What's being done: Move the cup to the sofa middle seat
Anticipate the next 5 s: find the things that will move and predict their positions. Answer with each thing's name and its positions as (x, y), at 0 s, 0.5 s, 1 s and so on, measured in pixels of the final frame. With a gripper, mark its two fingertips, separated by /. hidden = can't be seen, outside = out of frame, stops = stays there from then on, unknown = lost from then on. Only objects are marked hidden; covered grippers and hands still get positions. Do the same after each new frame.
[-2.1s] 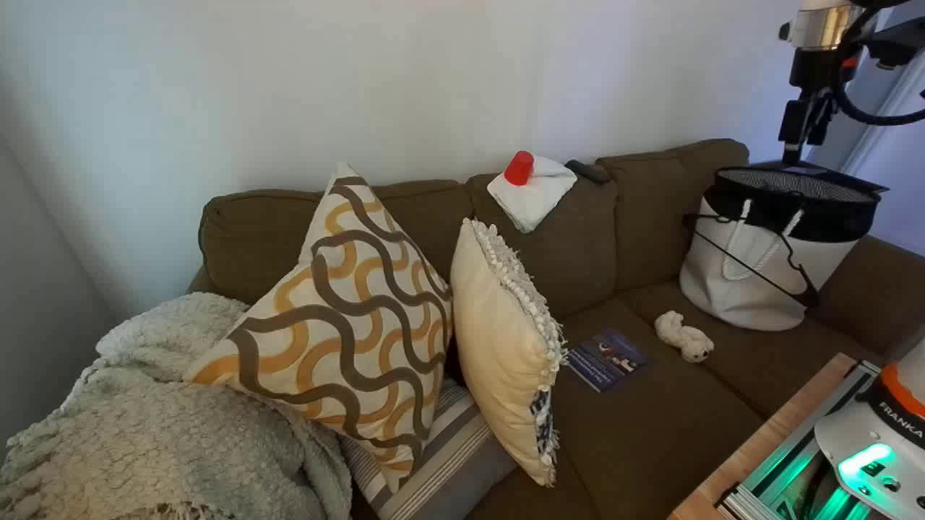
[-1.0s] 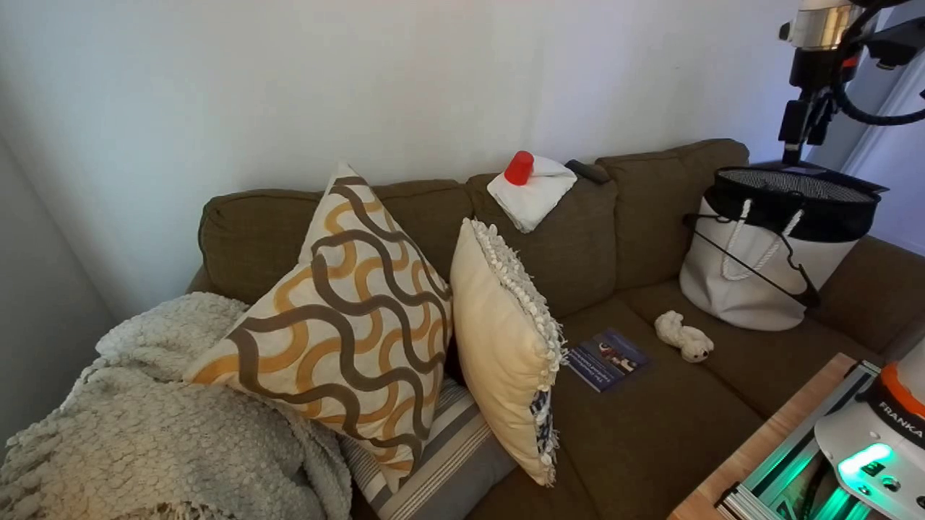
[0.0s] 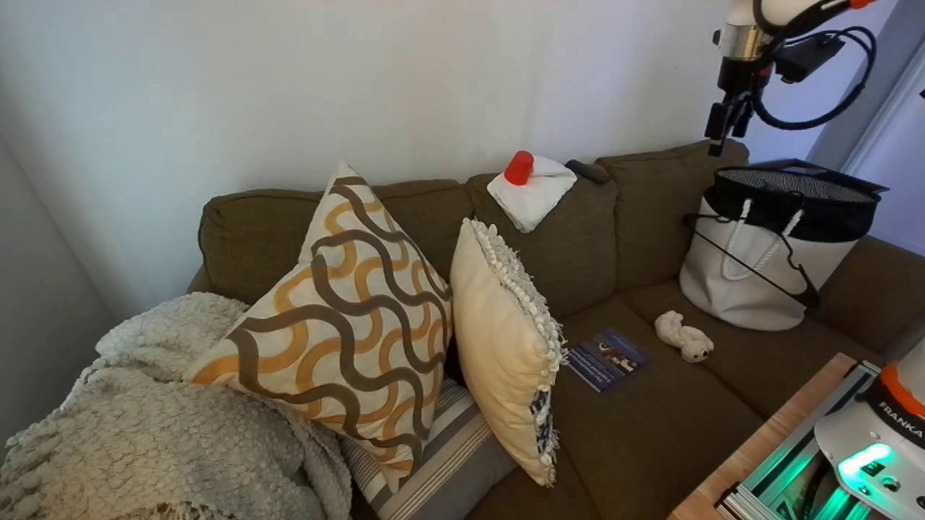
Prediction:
gripper: (738, 136)/(717, 155) (703, 133)/(682, 149) (694, 127)/(669, 141) (627, 134)/(601, 142) (585, 143)/(562, 151) (588, 141)/(564, 149) (588, 141)/(564, 150) (576, 143)/(553, 151) (565, 147)/(545, 156) (548, 152)/(531, 161) (534, 162)/(526, 167)

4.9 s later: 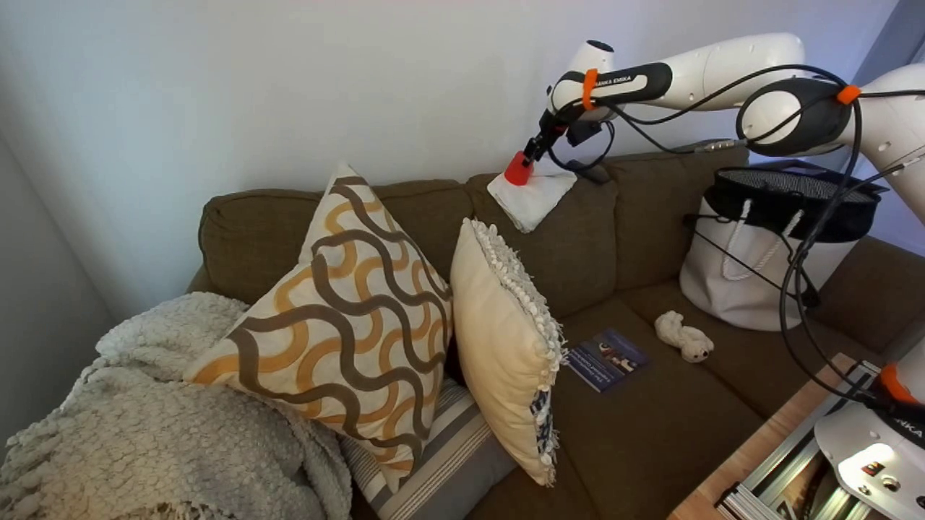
red cup: (519, 168) (516, 167) (516, 166) (516, 166) (517, 168) (519, 166) (536, 145) (555, 126) (588, 162) (610, 204) (610, 209)
gripper: (537, 159)/(526, 166) (532, 167)/(528, 170) (531, 159)/(519, 167) (529, 153)/(516, 164) (529, 153)/(514, 164) (524, 155)/(512, 162) (522, 136)/(510, 142) (566, 115)/(549, 120) (599, 150)/(578, 153) (623, 197)/(601, 200) (622, 197)/(600, 199)

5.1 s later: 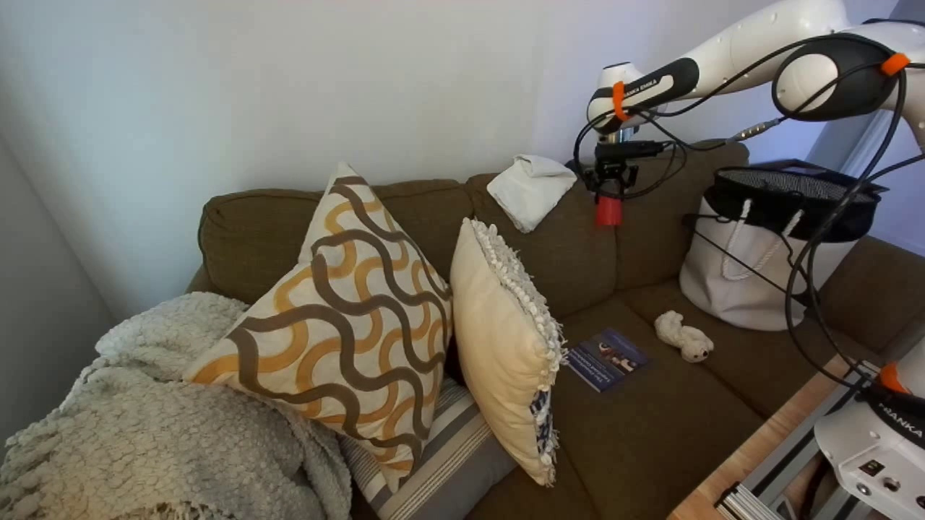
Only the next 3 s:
red cup: (610, 209) (579, 266) (555, 300) (556, 304) (574, 316) (576, 322) (577, 325)
gripper: (621, 201)/(599, 203) (591, 254)/(571, 258) (562, 290)/(544, 294) (560, 295)/(544, 299) (579, 303)/(564, 310) stops

